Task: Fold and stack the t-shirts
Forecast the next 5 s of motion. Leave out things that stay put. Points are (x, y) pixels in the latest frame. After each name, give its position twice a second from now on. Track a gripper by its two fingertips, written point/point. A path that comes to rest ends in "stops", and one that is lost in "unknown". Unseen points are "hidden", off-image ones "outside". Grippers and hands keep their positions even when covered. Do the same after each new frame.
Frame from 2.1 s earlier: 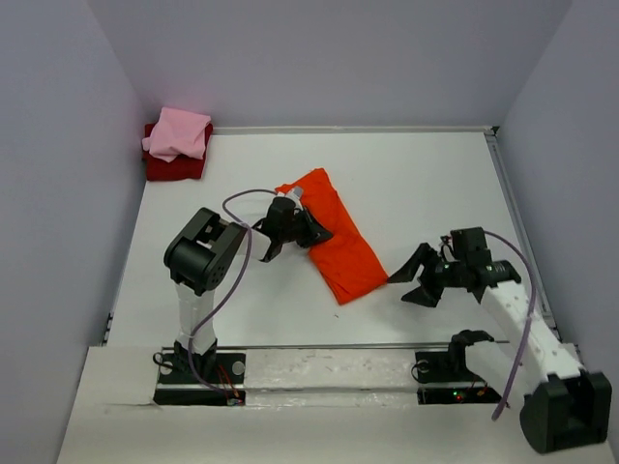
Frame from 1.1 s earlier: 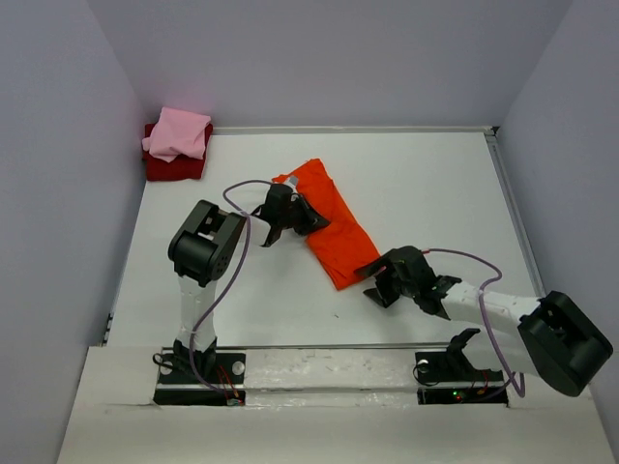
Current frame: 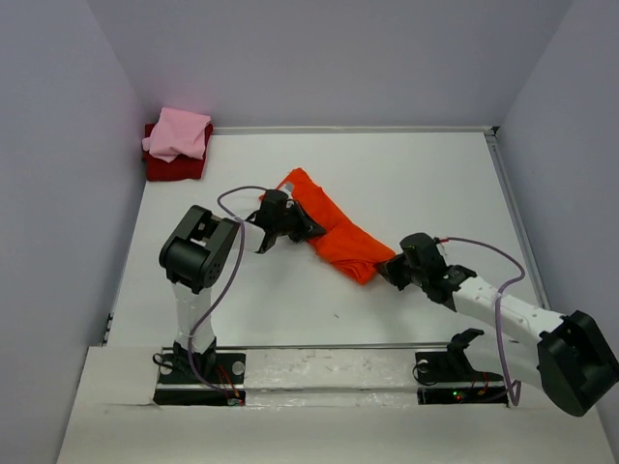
orange t-shirt: (331, 227) (331, 233) (332, 239) (328, 239) (324, 239) stops
robot's left gripper: (324, 230)/(324, 230) (349, 260)/(349, 260) (339, 245)/(339, 245) (305, 219)/(305, 219) (311, 233)/(324, 232) (315, 228)/(324, 228) (326, 224)/(333, 225) (328, 229)/(336, 229) (333, 231)/(336, 231) (335, 229)/(335, 229) (337, 222)/(337, 222)
robot's right gripper: (378, 265)/(378, 265) (388, 261)/(388, 261) (391, 250)/(391, 250) (390, 241)/(390, 241) (388, 242)/(388, 242) stops

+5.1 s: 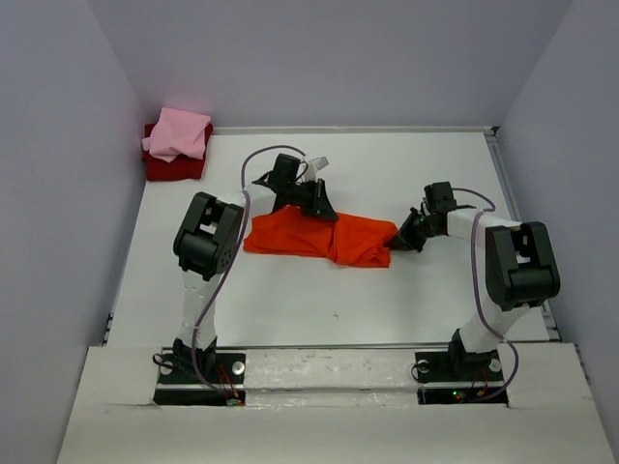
orange t-shirt: (320, 236) (320, 236) (319, 236) (318, 236) (315, 233) (312, 230) (310, 228) stops
robot's left gripper: (338, 218)/(338, 218) (339, 217)/(339, 217) (334, 223)/(334, 223) (330, 216)/(330, 216) (326, 214)/(330, 213) (324, 193)/(341, 190) (308, 209)/(328, 203) (326, 238)/(348, 231) (334, 245)/(334, 245) (299, 238)/(299, 238) (286, 234)/(286, 234)
robot's right gripper: (387, 246)/(387, 246) (387, 247)/(387, 247) (388, 248)/(388, 248) (388, 259)/(388, 259) (382, 257)/(395, 268) (384, 233)/(397, 242) (378, 228)/(390, 238) (373, 221)/(384, 230) (371, 213)/(382, 222) stops

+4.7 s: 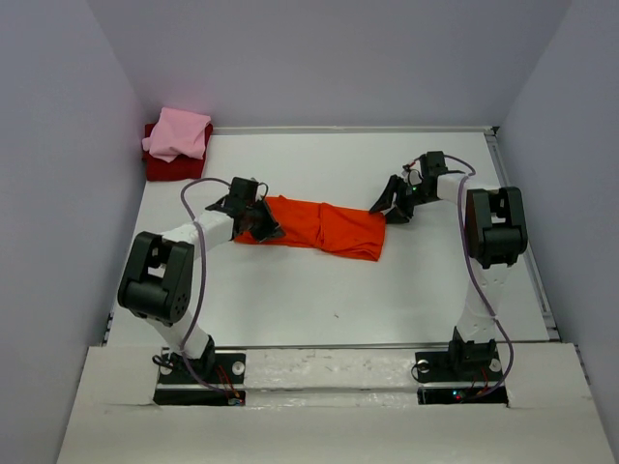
orange t-shirt: (310, 225) (310, 224) (310, 222) (315, 222) (322, 224) stops
robot's left gripper: (285, 234)/(285, 234) (285, 237)/(285, 237) (284, 228)/(284, 228) (287, 211)/(287, 211) (304, 201)/(304, 201) (315, 199)/(315, 199) (305, 195)/(323, 191) (284, 219)/(292, 216) (281, 264)/(288, 261) (280, 281)/(295, 273) (289, 290)/(300, 283)
robot's right gripper: (371, 213)/(381, 222) (374, 218)/(379, 222) (378, 222)/(378, 222) (380, 237)/(380, 237) (356, 262)/(356, 262) (340, 276)/(341, 276) (326, 274)/(348, 286) (329, 275)/(350, 285) (331, 276)/(348, 286) (330, 273)/(345, 283) (329, 272)/(344, 282)

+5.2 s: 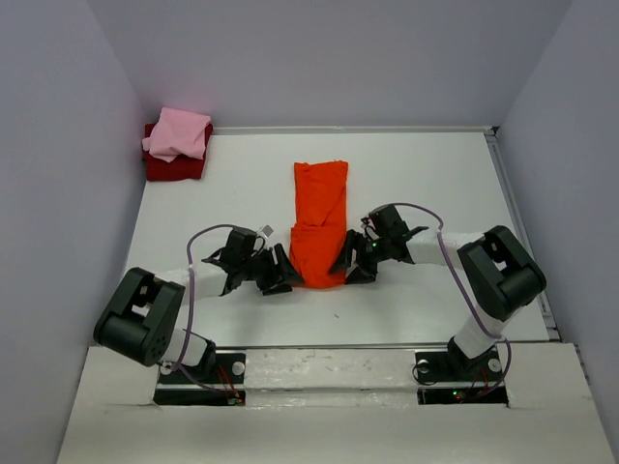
orange t-shirt: (319, 225) (320, 225) (320, 224) (320, 221) (320, 217) (320, 207) (320, 199) (320, 193) (324, 184) stops
robot's left gripper: (290, 287)/(303, 280) (300, 277)/(303, 275) (302, 275)/(303, 274) (294, 271)/(295, 271) (293, 259)/(293, 259) (293, 235)/(293, 235) (294, 206)/(294, 205) (293, 175)/(294, 175) (285, 179)/(288, 177) (287, 172)/(289, 171) (287, 174)/(289, 172)
robot's right gripper: (329, 272)/(344, 282) (335, 276)/(338, 278) (339, 276)/(339, 276) (345, 275)/(345, 275) (343, 264)/(343, 264) (342, 239)/(342, 239) (341, 214)/(341, 214) (341, 186)/(341, 186) (344, 170)/(344, 170) (334, 165)/(348, 176) (340, 153)/(355, 163)

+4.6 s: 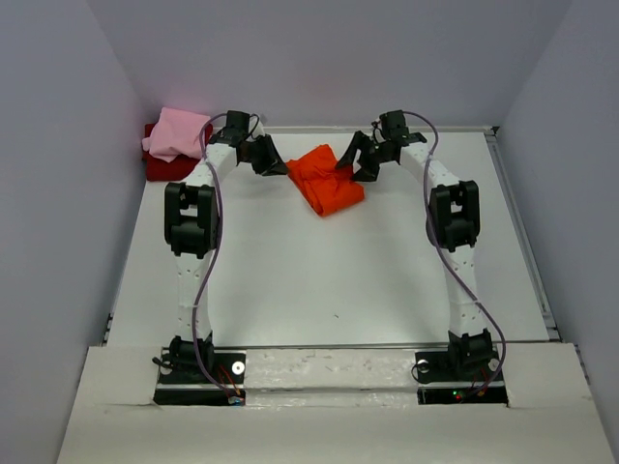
orange t-shirt: (326, 181) (326, 181) (325, 181) (327, 185) (332, 213) (338, 261) stops
robot's left gripper: (287, 172)/(289, 171) (287, 173)/(289, 172) (293, 160)/(293, 160) (299, 170)/(299, 170) (314, 196)/(314, 196) (309, 250)/(309, 250) (309, 259)/(309, 259) (298, 255)/(314, 250) (301, 259)/(315, 254) (301, 257)/(313, 252) (302, 252)/(314, 247)
robot's right gripper: (336, 168)/(350, 179) (340, 158)/(353, 167) (340, 188)/(340, 188) (340, 201)/(340, 201) (339, 232)/(339, 232) (361, 290)/(361, 290) (350, 288)/(370, 291) (343, 247)/(364, 250) (347, 237)/(365, 240) stops

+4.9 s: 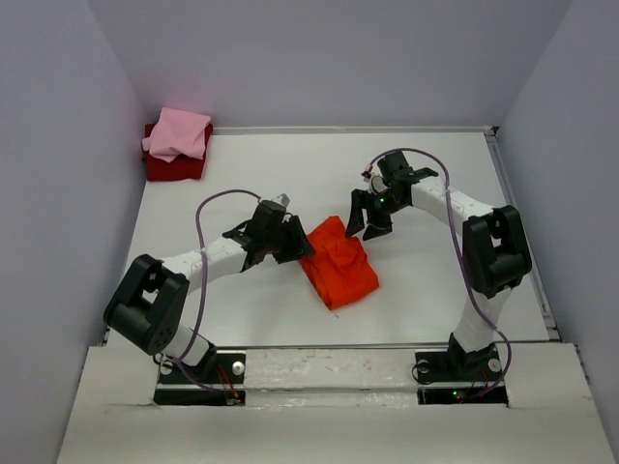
orange t-shirt: (339, 263) (338, 263) (337, 263) (336, 261) (333, 253) (329, 253) (325, 253) (321, 254) stops
robot's left gripper: (302, 255)/(314, 250) (305, 251)/(315, 247) (312, 248)/(318, 246) (313, 248)/(313, 248) (308, 247)/(308, 247) (303, 254)/(303, 254) (297, 262)/(297, 262) (289, 274)/(289, 274) (271, 242)/(295, 231) (264, 241)/(290, 231) (275, 243)/(299, 235)
robot's right gripper: (346, 236)/(362, 239) (346, 236)/(361, 238) (353, 237)/(354, 237) (353, 233)/(353, 233) (344, 215)/(344, 215) (335, 221)/(335, 221) (327, 219)/(328, 219) (327, 212)/(331, 214) (333, 218)/(336, 219) (341, 237)/(350, 239) (348, 242)/(353, 243)

